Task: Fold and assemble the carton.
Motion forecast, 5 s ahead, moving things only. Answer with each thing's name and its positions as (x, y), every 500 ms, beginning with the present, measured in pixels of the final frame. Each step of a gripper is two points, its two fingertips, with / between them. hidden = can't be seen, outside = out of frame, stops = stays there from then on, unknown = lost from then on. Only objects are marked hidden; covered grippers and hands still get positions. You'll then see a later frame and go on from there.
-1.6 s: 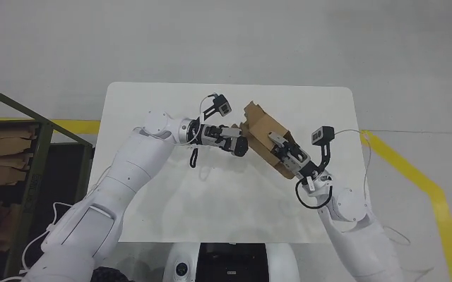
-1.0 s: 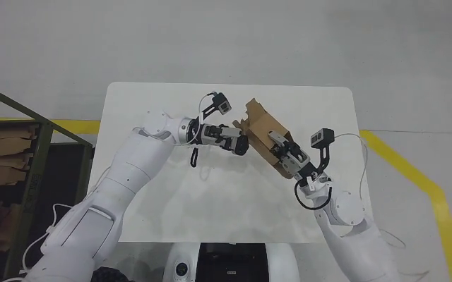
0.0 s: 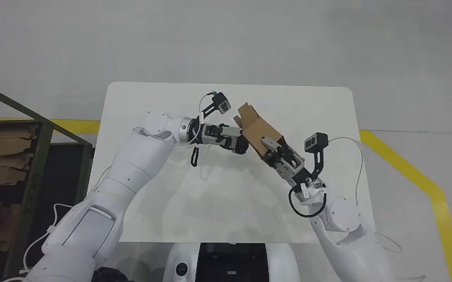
brown cardboard carton: (261, 135) (266, 138) (270, 142) (267, 154) (259, 157) (251, 166) (244, 171) (251, 164) (259, 154) (266, 144) (267, 139)
robot's left gripper: (247, 146)/(240, 132) (246, 145)/(237, 131) (230, 132)/(215, 117) (230, 133)/(215, 118) (235, 134)/(221, 118) (235, 134)/(223, 117) (237, 136)/(226, 120) (239, 138)/(228, 121) (237, 137)/(225, 120) (239, 140)/(227, 123) (243, 143)/(232, 126)
robot's right gripper: (262, 137)/(262, 137) (270, 131)/(270, 131) (274, 134)/(274, 134) (272, 146)/(272, 146) (263, 150)/(263, 150) (253, 161)/(253, 161) (246, 167)/(246, 167) (245, 164)/(245, 164) (262, 147)/(262, 147) (270, 134)/(270, 134) (265, 132)/(265, 133)

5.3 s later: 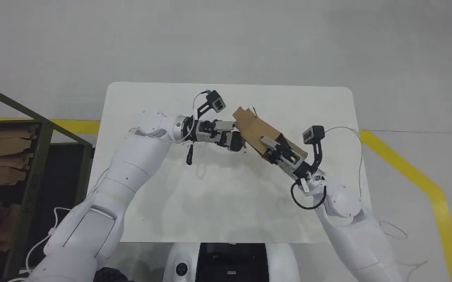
brown cardboard carton: (266, 137) (263, 138) (271, 142) (273, 150) (268, 159) (265, 159) (260, 160) (262, 157) (276, 145) (276, 141) (264, 151)
robot's left gripper: (243, 143)/(233, 125) (242, 142)/(232, 124) (237, 139)/(224, 120) (230, 135)/(217, 116) (237, 142)/(227, 123) (242, 144)/(230, 124) (244, 146)/(233, 125) (245, 145)/(234, 125) (239, 142)/(227, 122) stops
robot's right gripper: (261, 137)/(261, 137) (259, 138)/(259, 138) (271, 136)/(271, 136) (276, 148)/(275, 148) (269, 157)/(269, 157) (266, 157)/(265, 157) (258, 158)/(258, 159) (258, 158)/(257, 158) (278, 140)/(277, 140) (274, 136)/(274, 136) (260, 152)/(260, 152)

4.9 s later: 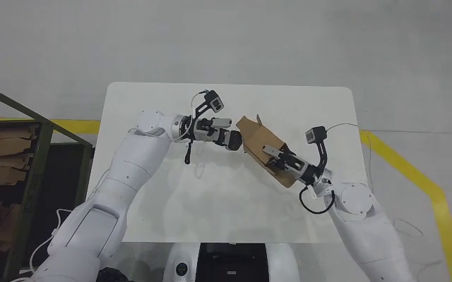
brown cardboard carton: (266, 149) (258, 157) (257, 165) (256, 170) (257, 167) (257, 165) (261, 165) (263, 168) stops
robot's left gripper: (241, 142)/(230, 122) (243, 144)/(231, 123) (241, 141)/(229, 121) (235, 133)/(222, 113) (240, 137)/(228, 117) (241, 142)/(229, 121) (240, 140)/(228, 119) (243, 148)/(231, 126) (239, 154)/(230, 133) (238, 158)/(229, 139) (237, 158)/(228, 138)
robot's right gripper: (263, 147)/(263, 147) (256, 156)/(256, 156) (256, 156)/(256, 156) (253, 175)/(253, 175) (247, 175)/(247, 175) (254, 161)/(254, 161) (257, 161)/(256, 161) (261, 166)/(261, 166) (265, 167)/(265, 167) (267, 165)/(266, 165) (263, 168)/(263, 168)

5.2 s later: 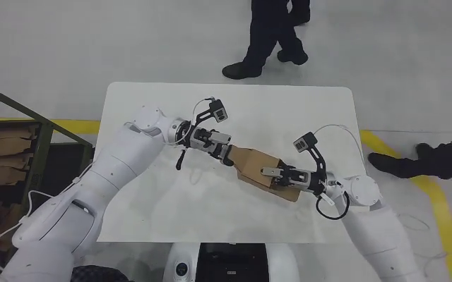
robot's left gripper: (237, 159)/(229, 139) (240, 163)/(232, 144) (244, 165)/(236, 146) (240, 165)/(236, 148) (233, 164)/(237, 154) (232, 165)/(239, 154) (233, 167)/(240, 155) (234, 169)/(243, 158) (238, 173)/(249, 163) (241, 173)/(252, 163) (242, 173)/(253, 163)

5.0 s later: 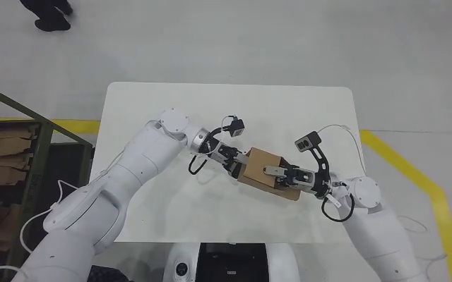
brown cardboard carton: (266, 173) (268, 173) (274, 171) (277, 167) (279, 158) (279, 157) (272, 158) (264, 160) (258, 162) (254, 165) (254, 167)
robot's left gripper: (242, 173)/(253, 163) (241, 170)/(251, 160) (235, 146)/(241, 140) (234, 117)/(233, 136) (235, 117)/(239, 152) (235, 118)/(239, 153) (236, 125)/(239, 164) (235, 130)/(235, 173) (234, 136)/(230, 181) (238, 137)/(233, 180) (242, 144)/(239, 175)
robot's right gripper: (263, 169)/(263, 169) (265, 168)/(265, 168) (267, 165)/(267, 165) (270, 159)/(270, 159) (274, 145)/(274, 145) (274, 145)/(274, 145) (266, 149)/(266, 150) (257, 155)/(257, 155) (250, 156)/(250, 156) (244, 160)/(244, 160) (242, 162)/(242, 162)

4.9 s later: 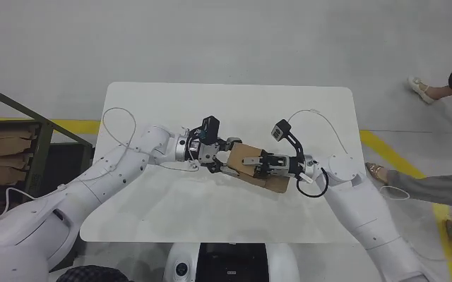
brown cardboard carton: (254, 166) (255, 168) (254, 172) (253, 172) (252, 172) (250, 169) (247, 164) stops
robot's left gripper: (241, 142)/(238, 176) (241, 145)/(238, 175) (238, 142)/(231, 185) (240, 148)/(232, 187) (241, 152)/(235, 183) (240, 151)/(235, 179) (234, 148)/(231, 174) (232, 145)/(229, 171) stops
robot's right gripper: (242, 161)/(242, 161) (242, 162)/(242, 162) (241, 168)/(241, 168) (239, 169)/(239, 169) (238, 169)/(238, 169) (250, 158)/(242, 170) (265, 150)/(256, 163) (260, 152)/(260, 154) (266, 140)/(266, 140) (248, 152)/(248, 152) (268, 141)/(268, 142)

